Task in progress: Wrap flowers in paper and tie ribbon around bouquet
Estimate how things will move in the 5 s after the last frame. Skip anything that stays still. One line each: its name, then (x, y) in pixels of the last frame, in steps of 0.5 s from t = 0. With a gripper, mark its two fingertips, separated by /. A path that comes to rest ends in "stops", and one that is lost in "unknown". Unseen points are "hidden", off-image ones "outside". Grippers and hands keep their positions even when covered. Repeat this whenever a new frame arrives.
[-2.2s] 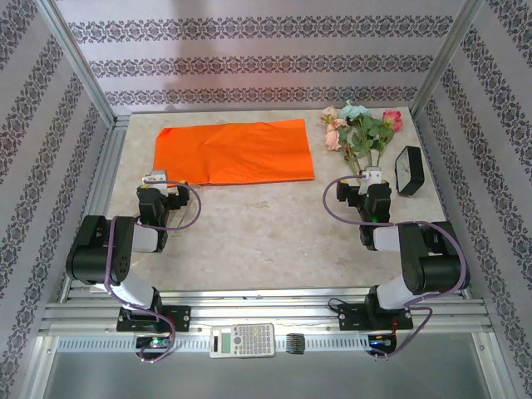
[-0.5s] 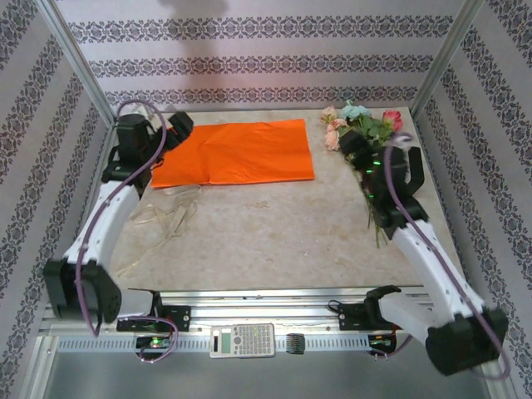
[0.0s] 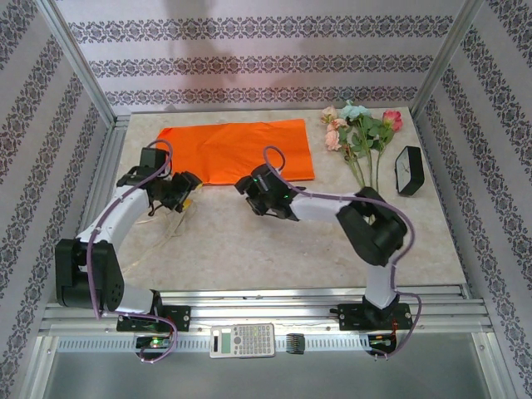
orange wrapping paper: (234, 153) (234, 153) (236, 149) (247, 154) (257, 178) (267, 187) (277, 196) (283, 200) (285, 198) (287, 197) (283, 190)
robot's left gripper: (190, 200)/(199, 186) (210, 212)/(215, 200) (214, 215)/(218, 205) (198, 183)/(205, 169) (188, 183)/(199, 170) (206, 211)/(211, 206) (198, 228)/(198, 228) (194, 234)/(194, 234) (211, 233)/(212, 233) (223, 225)/(223, 225) (208, 204)/(208, 204)
robot's right gripper: (240, 187)/(249, 200) (234, 178)/(238, 188) (241, 176)/(241, 177) (262, 160)/(262, 160) (305, 193)/(305, 193) (320, 185)/(331, 186) (222, 237)/(233, 234) (216, 238)/(221, 237) (226, 217)/(226, 217) (272, 199)/(272, 199) (338, 244)/(339, 244)

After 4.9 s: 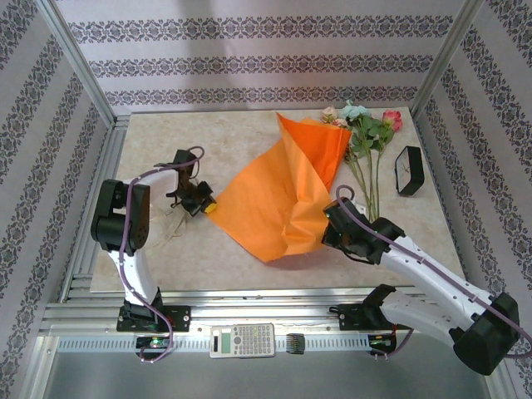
orange wrapping paper: (283, 191) (287, 185) (291, 175) (281, 182) (271, 190) (268, 194) (268, 194) (264, 197) stops
sheer cream ribbon: (162, 222) (162, 222) (159, 220) (155, 217) (150, 214) (146, 214) (138, 216) stops
robot's left gripper: (212, 208)/(212, 208) (249, 201)/(250, 201) (244, 194)/(244, 194) (245, 186)/(245, 186) (247, 219)/(247, 219) (242, 219)/(242, 219) (257, 214)/(257, 214) (251, 218)/(251, 218) (263, 210)/(263, 210) (245, 198)/(245, 198) (251, 205)/(251, 205)
robot's right gripper: (334, 235)/(334, 235) (342, 258)/(342, 258) (331, 267)/(332, 267) (315, 225)/(324, 230) (297, 220)/(303, 223) (302, 207)/(311, 211) (353, 151)/(362, 155) (353, 154)/(363, 157) (351, 170)/(359, 172) (359, 169)/(368, 172) (372, 168)/(380, 171)

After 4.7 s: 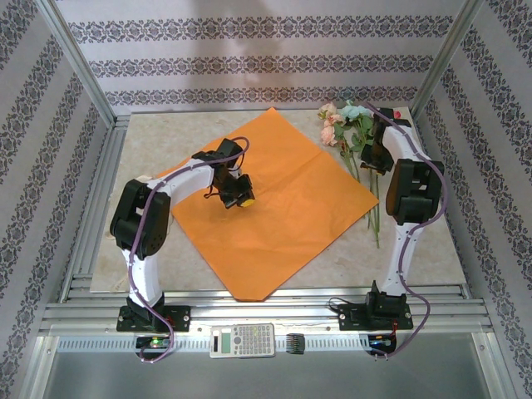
light blue flower: (366, 164) (366, 164) (366, 164) (365, 163) (364, 162) (370, 143) (382, 107) (291, 122) (258, 161) (255, 170) (255, 170)
robot's left gripper: (251, 202)/(251, 202) (251, 205)/(251, 205) (252, 206)/(252, 206) (252, 206)/(252, 206) (253, 207)/(253, 207) (253, 207)/(253, 207) (253, 212)/(253, 212) (253, 211)/(253, 211) (240, 218)/(240, 218) stops
robot's right gripper: (368, 169)/(376, 172) (373, 167)/(379, 169) (368, 175)/(376, 177) (369, 174)/(372, 175) (368, 175)/(369, 175) (368, 165)/(368, 165) (389, 126)/(390, 126) (294, 131)/(294, 131) (256, 179)/(257, 179) (294, 150)/(304, 152) (336, 159)/(345, 160)

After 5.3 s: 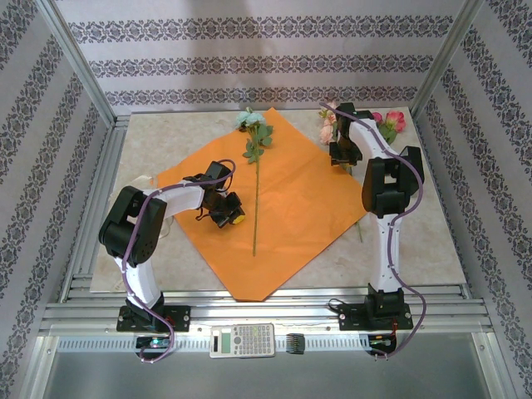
peach multi-bloom flower: (342, 162) (341, 161) (354, 141) (370, 116) (374, 85) (354, 76) (322, 108) (267, 170) (258, 175) stops
pale pink rose: (345, 154) (345, 154) (349, 153) (355, 153) stops
robot's right gripper: (339, 165)/(347, 165) (340, 164)/(347, 164) (344, 164)/(345, 164) (361, 139)/(361, 139) (376, 90)/(376, 90) (357, 73)/(358, 73) (290, 112)/(290, 112) (268, 164)/(268, 164) (255, 166)/(264, 167) (341, 129)/(352, 133) (357, 165)/(368, 169)

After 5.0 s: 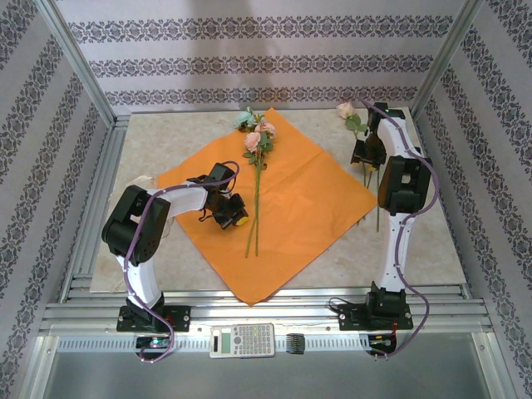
pale pink rose: (357, 153) (357, 153) (352, 151) (366, 91) (350, 83) (290, 156) (269, 173) stops
robot's right gripper: (357, 165)/(368, 169) (358, 171)/(365, 172) (358, 167)/(358, 167) (397, 97)/(397, 97) (344, 105)/(344, 105) (285, 184)/(285, 184) (267, 190)/(275, 191) (337, 142)/(350, 146) (369, 162)/(379, 166) (368, 171)/(375, 173) (368, 172)/(368, 172)

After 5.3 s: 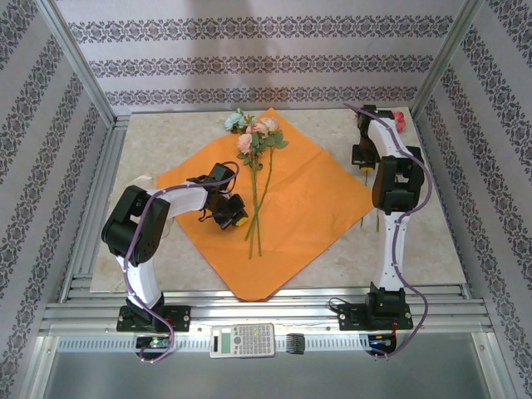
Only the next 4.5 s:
small magenta rose: (367, 164) (378, 114) (390, 64) (317, 125) (287, 167) (284, 173) stops
robot's right gripper: (368, 169)/(368, 169) (393, 101)/(393, 101) (383, 80)/(384, 80) (312, 131)/(313, 131) (288, 183)/(288, 183) (289, 169)/(302, 171) (374, 163)/(388, 169) (369, 173)/(382, 176) (370, 177)/(378, 179) (369, 176)/(370, 176)

